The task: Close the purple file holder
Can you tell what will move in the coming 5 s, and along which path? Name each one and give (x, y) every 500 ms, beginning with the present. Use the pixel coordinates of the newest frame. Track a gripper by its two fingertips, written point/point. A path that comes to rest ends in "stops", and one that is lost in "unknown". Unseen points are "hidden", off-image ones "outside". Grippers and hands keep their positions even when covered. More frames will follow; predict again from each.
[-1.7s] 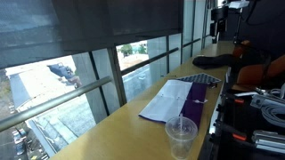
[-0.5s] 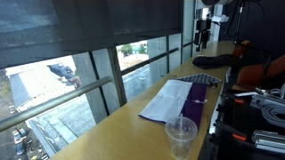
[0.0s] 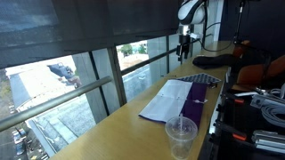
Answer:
purple file holder with white pages: (177, 102) (177, 102) (177, 102) (177, 102) (177, 102) (177, 102) (176, 106) (181, 98) (185, 91) (190, 85) (190, 81)
gripper: (186, 59)/(180, 61) (181, 65)/(176, 64) (179, 73)/(175, 72) (176, 79)/(172, 78) (176, 79)/(172, 78) (176, 80)/(172, 80) (174, 81)/(172, 81) (173, 80)/(173, 80) (177, 72)/(177, 72) (182, 60)/(182, 60) (178, 59)/(178, 59)

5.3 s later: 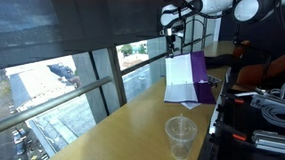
purple file holder with white pages: (187, 80) (180, 73) (184, 77) (188, 82) (192, 86) (195, 84) (189, 84) (183, 85) (181, 88) stops
gripper: (173, 57)/(173, 57) (164, 53)/(164, 53) (160, 60)/(160, 60) (160, 70)/(160, 70) (172, 73)/(172, 73) (181, 72)/(181, 72) (172, 69)/(172, 69) (168, 74)/(168, 74) (164, 73)/(165, 77) (168, 64)/(166, 70) (182, 49)/(176, 53)

